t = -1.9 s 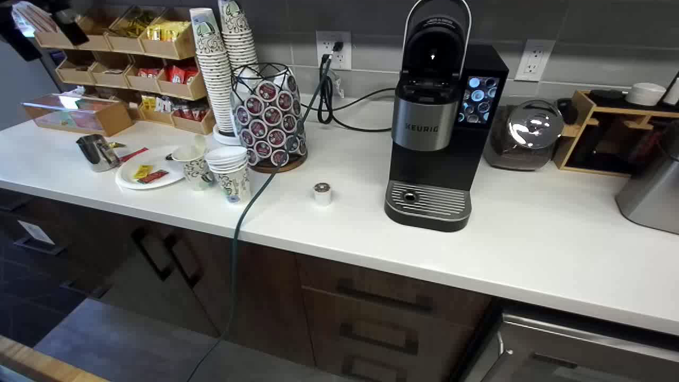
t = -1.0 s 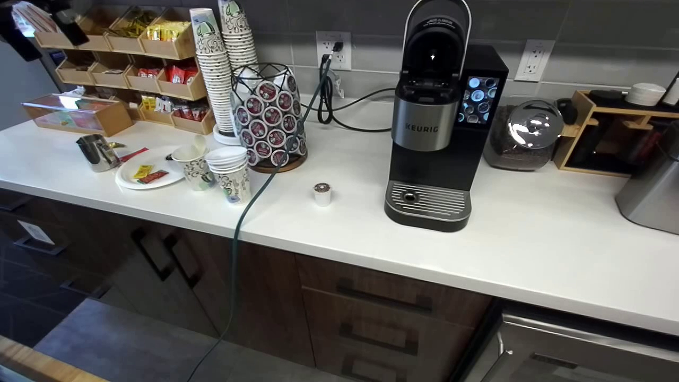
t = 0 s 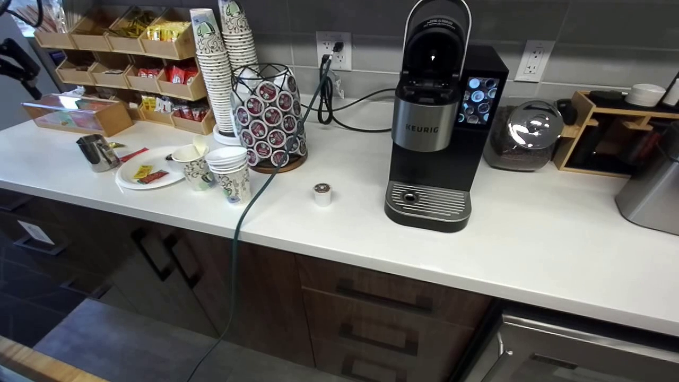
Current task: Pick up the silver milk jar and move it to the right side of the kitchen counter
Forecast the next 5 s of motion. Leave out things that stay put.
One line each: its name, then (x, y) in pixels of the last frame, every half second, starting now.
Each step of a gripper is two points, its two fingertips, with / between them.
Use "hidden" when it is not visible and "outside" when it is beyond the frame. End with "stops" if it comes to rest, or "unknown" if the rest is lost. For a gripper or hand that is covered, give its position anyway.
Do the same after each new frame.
gripper: (37, 97)/outside (42, 100)/outside (47, 125)/outside (72, 143)/(38, 158) (85, 131)/(60, 142) (91, 127)/(65, 136) (105, 130)/(77, 142) (120, 124)/(96, 139) (120, 139)/(103, 150) (110, 143)/(96, 151) (103, 147)/(98, 150)

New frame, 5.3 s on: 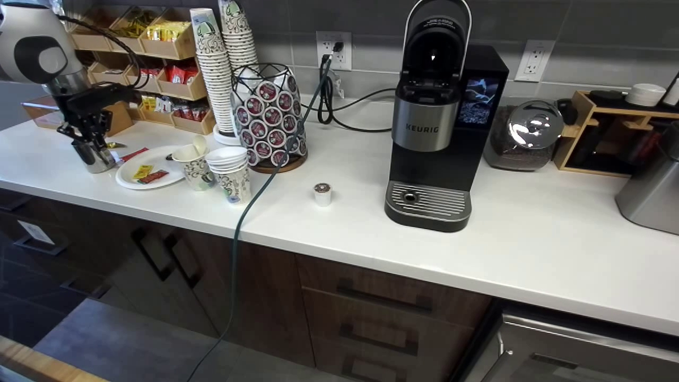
silver milk jar: (94, 154) (109, 132) (111, 110) (97, 106) (106, 111) (162, 115) (250, 124) (285, 150) (304, 164) (329, 187) (328, 202)
gripper: (103, 147)/(98, 150) (120, 124)/(115, 126) (119, 100)/(112, 102) (96, 97)/(86, 99) (84, 100)/(73, 101) (157, 106)/(148, 107) (240, 118)/(232, 118) (271, 153)/(265, 152) (291, 157)/(286, 155) (312, 195)/(308, 192) (306, 202)/(303, 198)

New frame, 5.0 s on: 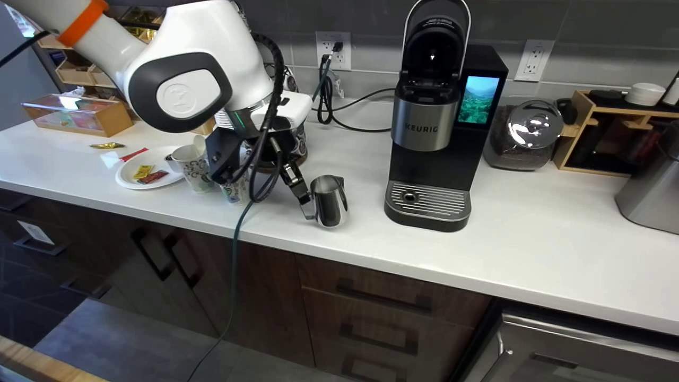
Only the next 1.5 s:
silver milk jar: (328, 202) (330, 209) (331, 217) (331, 218)
gripper: (306, 202)/(303, 198) (307, 207)/(305, 203) (309, 215)/(306, 209) (316, 178)/(302, 160)

